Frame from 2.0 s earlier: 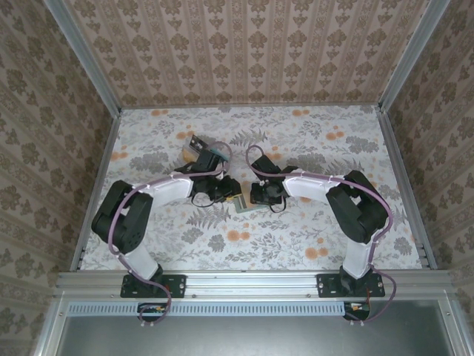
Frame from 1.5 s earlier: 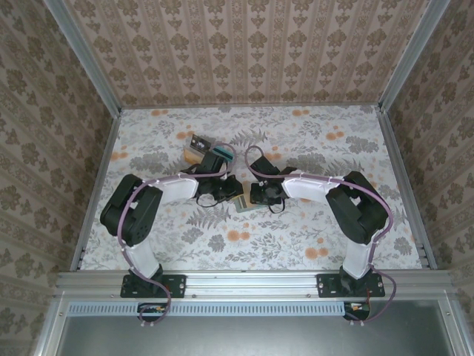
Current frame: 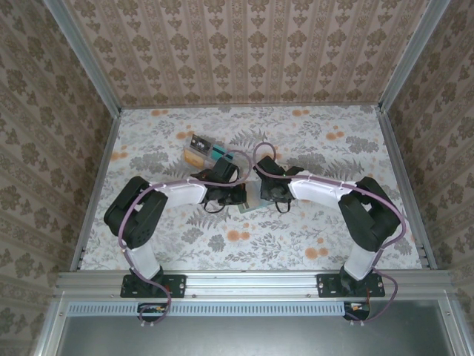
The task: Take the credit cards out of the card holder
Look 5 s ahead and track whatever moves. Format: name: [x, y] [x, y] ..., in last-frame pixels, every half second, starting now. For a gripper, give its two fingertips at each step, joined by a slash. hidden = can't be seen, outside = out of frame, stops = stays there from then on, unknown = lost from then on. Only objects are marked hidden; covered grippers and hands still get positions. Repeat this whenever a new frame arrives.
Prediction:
green card holder: [259, 196] [260, 195] [265, 194] [266, 195] [266, 195] [266, 195] [266, 195] [266, 195] [266, 195] [266, 195] [263, 207]
robot's left gripper: [244, 199]/[244, 199] [244, 198]/[245, 198] [251, 197]/[252, 197] [227, 185]/[234, 184] [216, 191]/[223, 189] [216, 190]/[222, 188] [217, 191]/[223, 189] [230, 193]/[235, 192] [236, 197]/[240, 196] [236, 198]/[241, 196] [228, 199]/[235, 197]
robot's right gripper: [267, 193]/[277, 194] [267, 187]/[280, 189] [268, 189]/[281, 191] [250, 192]/[264, 190] [250, 200]/[265, 196] [249, 202]/[265, 197] [249, 200]/[262, 198] [249, 198]/[260, 198] [260, 195]/[265, 195] [264, 193]/[276, 193] [259, 205]/[271, 204]

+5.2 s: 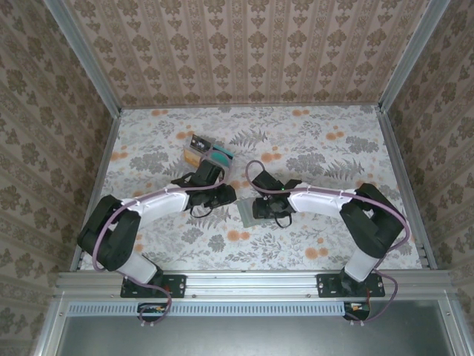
green card holder: [261, 211] [262, 214] [256, 215] [254, 216] stops
orange credit card: hidden hidden hidden hidden hidden hidden hidden [258, 216] [258, 216] [256, 216] [249, 210]
robot's left gripper: [226, 200]/[233, 197] [229, 207]/[238, 204] [230, 210]/[241, 205] [231, 217]/[238, 213] [231, 217]/[238, 214] [235, 216]/[240, 214] [248, 210]/[255, 206] [253, 209]/[261, 206] [247, 209]/[252, 206] [246, 213]/[252, 210] [248, 208]/[248, 208]
robot's right gripper: [258, 213]/[271, 212] [270, 201]/[287, 202] [270, 209]/[285, 210] [263, 216]/[275, 218] [263, 216]/[276, 218] [263, 216]/[275, 218] [263, 216]/[276, 218] [274, 204]/[288, 207] [263, 212]/[268, 212] stops

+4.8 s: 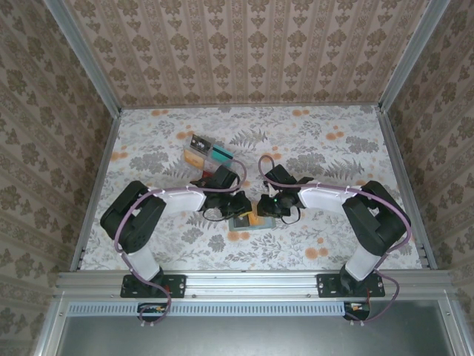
orange credit card: [255, 214] [237, 202] [225, 159] [217, 158] [209, 157] [201, 156] [193, 158] stops
robot's left gripper: [248, 212]/[250, 211] [234, 200]/[234, 200] [221, 158]/[221, 158] [216, 146]/[216, 146] [211, 150]/[214, 146] [167, 180]/[187, 164] [148, 197]/[167, 179] [152, 201]/[170, 183] stops
robot's right gripper: [260, 213]/[265, 214] [258, 203]/[267, 204] [234, 167]/[245, 174] [230, 148]/[233, 154] [229, 150]/[229, 150] [210, 159]/[210, 159] [196, 158]/[197, 158] [197, 159]/[198, 159] [195, 155]/[195, 155] [196, 157]/[198, 154] [197, 157]/[205, 150]

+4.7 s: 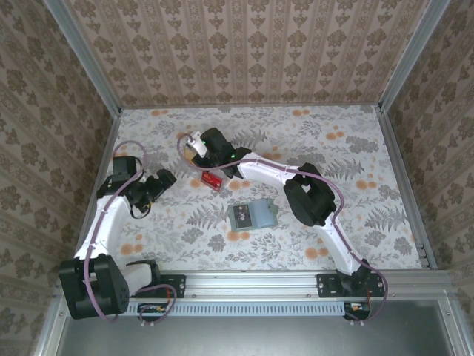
robot's left gripper: [154, 199]/[172, 182] [158, 197]/[176, 180] [180, 196]/[201, 184] [198, 201]/[219, 192] [214, 202]/[231, 195] [229, 209]/[235, 206] [233, 212]/[236, 211] stops
robot's right gripper: [196, 158]/[200, 153] [205, 158]/[218, 150] [243, 202]/[258, 199] [243, 208]/[253, 209] [248, 210]/[253, 211] stops

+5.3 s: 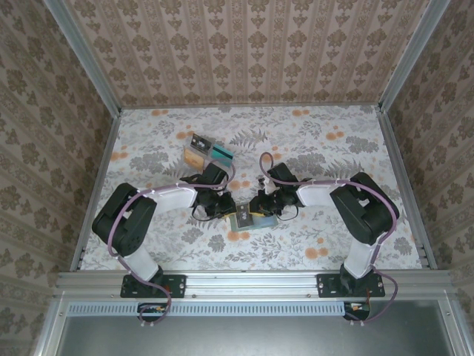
black VIP credit card: [244, 216] [253, 213] [261, 192] [246, 168] [243, 157] [238, 150] [228, 148] [214, 144] [199, 140] stops
robot's left gripper: [231, 214]/[234, 213] [231, 214]/[234, 213] [221, 190]/[228, 186] [231, 173]/[241, 165] [241, 153]/[241, 153] [238, 146]/[238, 146] [217, 155]/[223, 143] [174, 179]/[187, 161] [170, 192]/[184, 174] stops
robot's right gripper: [249, 212]/[251, 213] [259, 208]/[260, 208] [266, 188]/[266, 188] [254, 165]/[254, 165] [250, 154]/[251, 155] [243, 153]/[244, 155] [237, 154]/[237, 154] [214, 149]/[215, 149] [202, 142]/[203, 142] [204, 140]/[204, 139] [207, 140]/[207, 139]

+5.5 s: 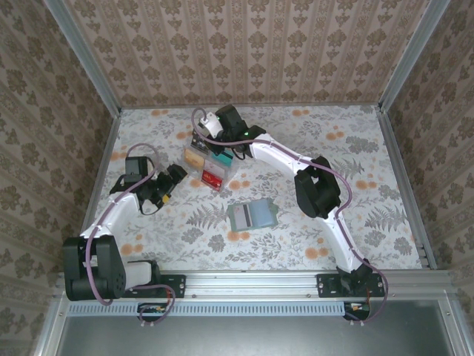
robot's left gripper: [170, 194]/[184, 176] [170, 195]/[184, 177] [171, 197]/[187, 179] [181, 195]/[199, 180] [182, 196]/[201, 182] [186, 196]/[205, 182] [212, 203]/[226, 195] [231, 216]/[239, 212] [235, 215]/[240, 212] [241, 210]/[243, 208] [259, 201]/[266, 198]
robot's right gripper: [207, 141]/[208, 139] [206, 141]/[210, 137] [221, 150]/[235, 143] [242, 211]/[258, 206] [248, 221]/[261, 217] [251, 219]/[260, 217] [254, 217]/[260, 216] [254, 217]/[260, 216] [254, 217]/[259, 216] [255, 211]/[264, 210] [276, 197]/[287, 199]

